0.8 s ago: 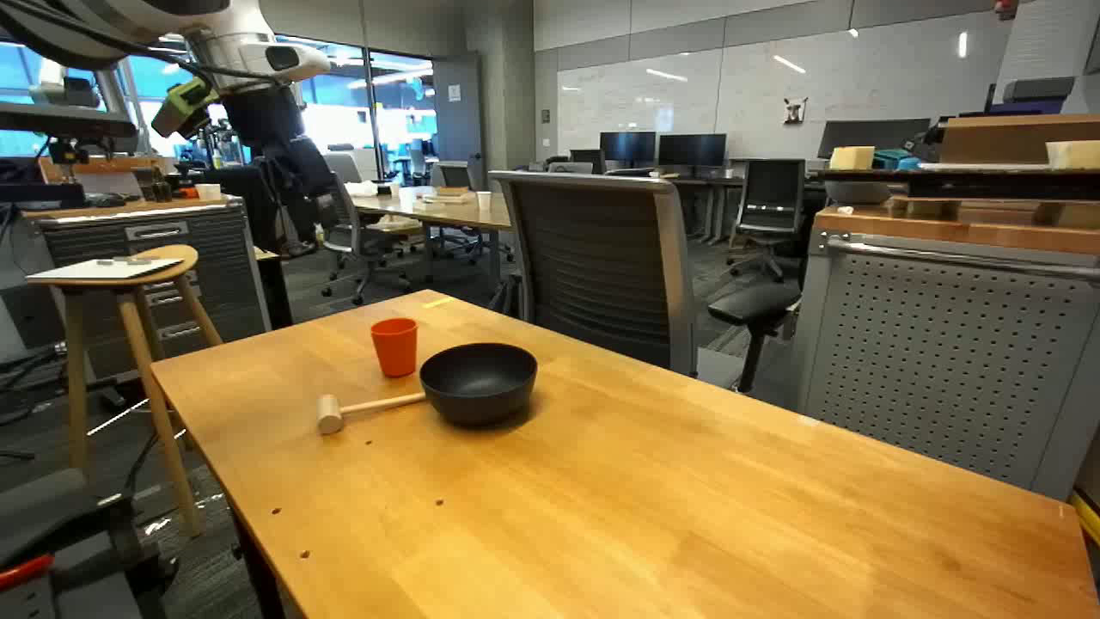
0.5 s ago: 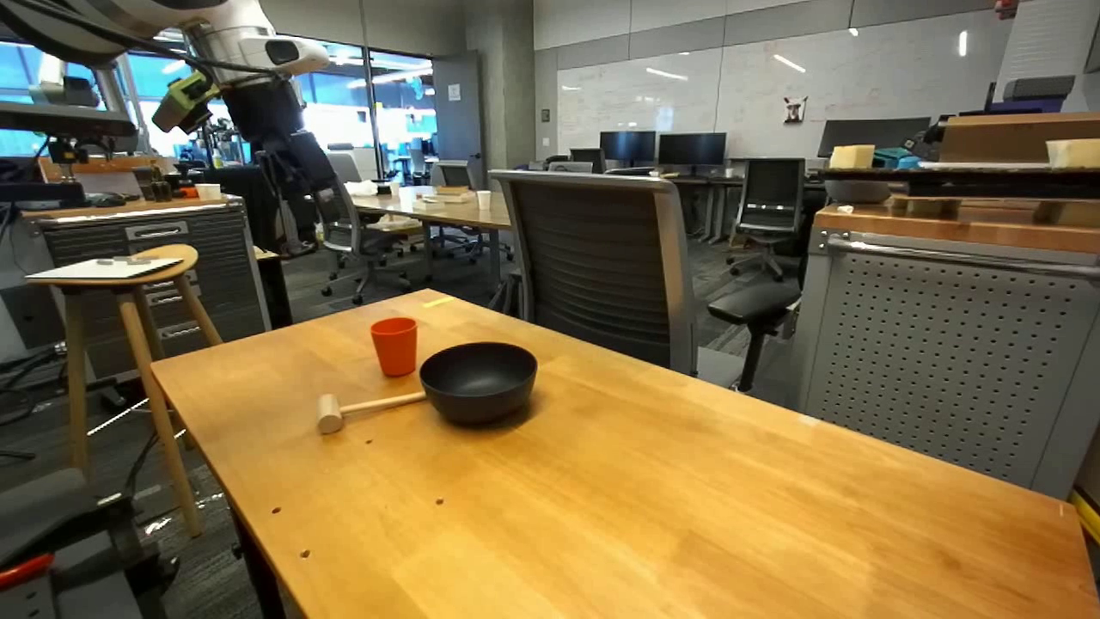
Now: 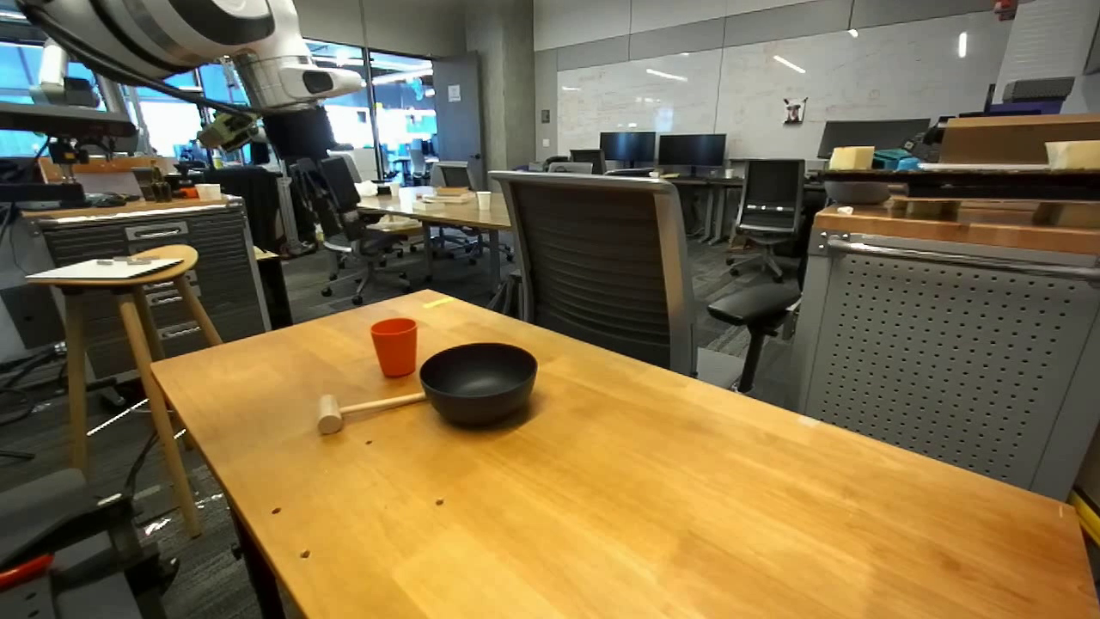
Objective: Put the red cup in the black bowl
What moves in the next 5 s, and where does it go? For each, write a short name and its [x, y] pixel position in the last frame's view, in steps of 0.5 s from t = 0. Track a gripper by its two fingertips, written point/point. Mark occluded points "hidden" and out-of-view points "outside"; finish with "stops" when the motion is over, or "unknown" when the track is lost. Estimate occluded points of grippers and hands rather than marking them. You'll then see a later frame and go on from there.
red cup: [395, 347] [397, 347] [398, 346] [399, 346] [408, 346] [406, 350] [401, 347] [407, 335] [420, 317] [434, 298] [439, 322]
gripper: [358, 238]/[336, 236] [406, 289]/[387, 279] [421, 337]/[407, 322] [417, 340]/[407, 321] [409, 344]/[404, 323] [406, 359]/[402, 339] [401, 361]/[399, 353] [399, 356]/[398, 355] [413, 301]/[412, 300] [419, 295]/[420, 294] [428, 331]/[430, 329]

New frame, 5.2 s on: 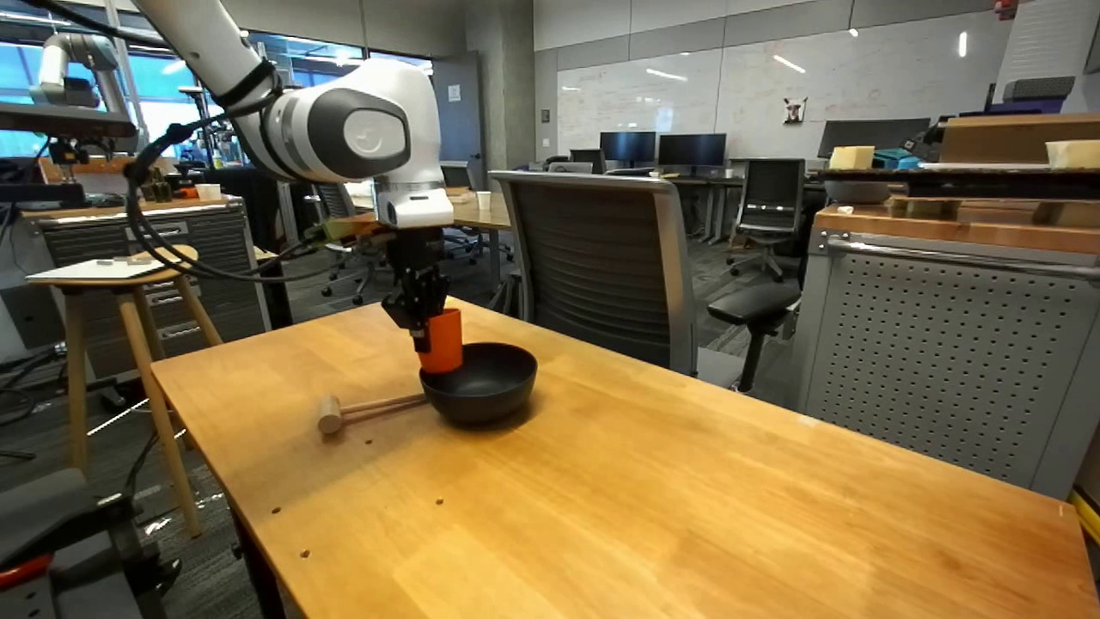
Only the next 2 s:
red cup: [440, 340] [474, 360] [471, 359] [465, 358] [461, 356]
gripper: [425, 352]/[427, 350] [461, 379]/[463, 377] [459, 385]/[468, 370] [432, 352]/[444, 326] [416, 311]/[422, 288]

